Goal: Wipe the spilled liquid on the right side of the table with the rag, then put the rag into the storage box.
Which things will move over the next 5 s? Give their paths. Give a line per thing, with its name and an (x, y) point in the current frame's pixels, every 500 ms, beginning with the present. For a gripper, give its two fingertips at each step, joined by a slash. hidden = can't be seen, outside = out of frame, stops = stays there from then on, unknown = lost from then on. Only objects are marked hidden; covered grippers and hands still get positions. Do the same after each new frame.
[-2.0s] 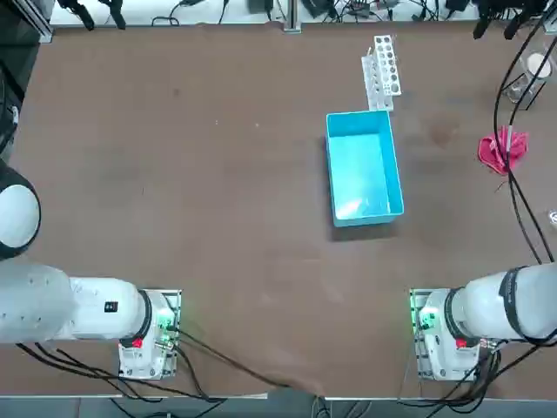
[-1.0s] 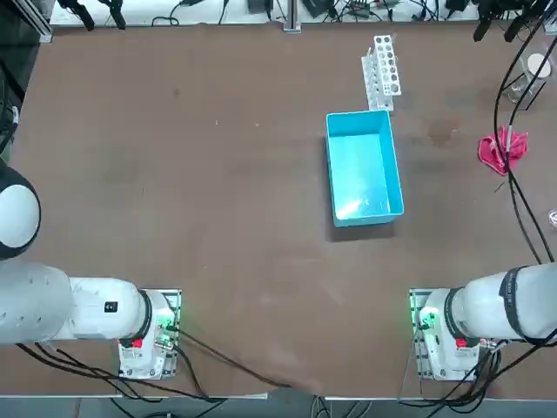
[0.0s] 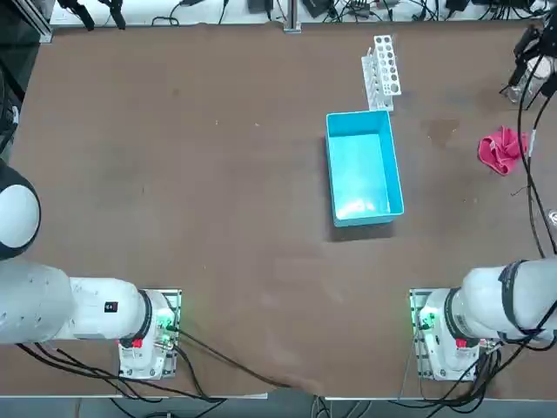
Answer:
pink rag: (502, 150) (502, 150) (502, 150) (502, 150) (502, 150) (503, 150) (503, 150) (503, 150) (502, 150) (499, 148) (487, 144)
right gripper: (511, 84)/(544, 95) (502, 94)/(531, 105) (501, 95)/(528, 106) (504, 104)/(529, 116) (507, 117)/(531, 129) (515, 128)/(537, 142) (522, 135)/(541, 150) (521, 136)/(534, 146) (520, 137)/(527, 142) (488, 121)/(493, 124) (454, 108)/(459, 110)

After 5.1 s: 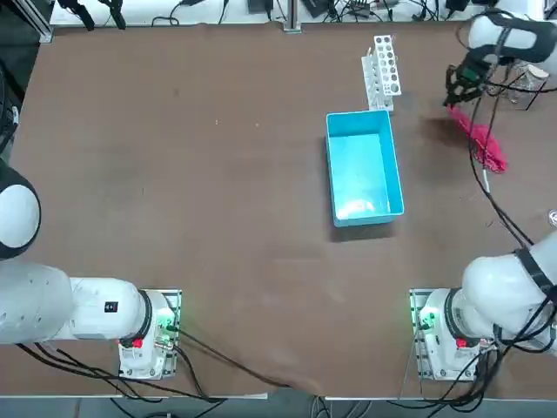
pink rag: (483, 143) (446, 136) (438, 137) (427, 139) (421, 142) (418, 145) (425, 143) (440, 137) (471, 130) (499, 128) (501, 129)
right gripper: (445, 104)/(450, 106) (407, 101)/(412, 103) (415, 104)/(421, 105) (412, 109)/(419, 110) (416, 112)/(424, 112) (434, 117)/(441, 118) (453, 120)/(458, 123) (476, 116)/(481, 119) (516, 111)/(521, 114) (543, 111)/(548, 113) outside

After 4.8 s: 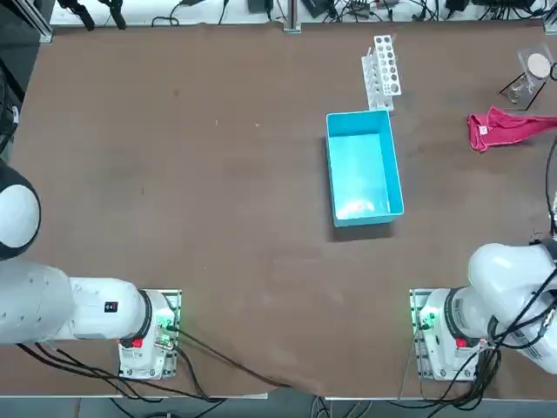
pink rag: (507, 129) (496, 128) (477, 125) (452, 121) (442, 129) (435, 139) (426, 152) (438, 158) (449, 164) (473, 169) (484, 166)
right gripper: outside (486, 108)/(492, 109) (460, 107)/(466, 108) (416, 107)/(421, 110) (415, 115)/(420, 117) (428, 129)/(435, 131) (433, 155)/(440, 157) (467, 174)/(474, 175) (502, 183)/(509, 183) (532, 163)/(539, 165) (525, 130)/(531, 132)

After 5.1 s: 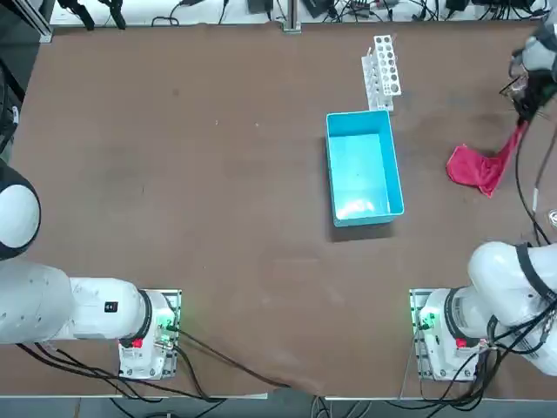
pink rag: (485, 165) (473, 153) (461, 139) (448, 118) (434, 98) (423, 99) (413, 107) (394, 125) (372, 147) (355, 164) (355, 164)
right gripper: (520, 122)/(526, 123) (489, 101)/(495, 102) (466, 80)/(472, 81) (466, 61)/(473, 63) (466, 41)/(473, 44) (453, 40)/(461, 42) (435, 44)/(444, 47) (421, 44)/(437, 48) (408, 42)/(433, 49) (409, 38)/(440, 45) (444, 30)/(474, 30)

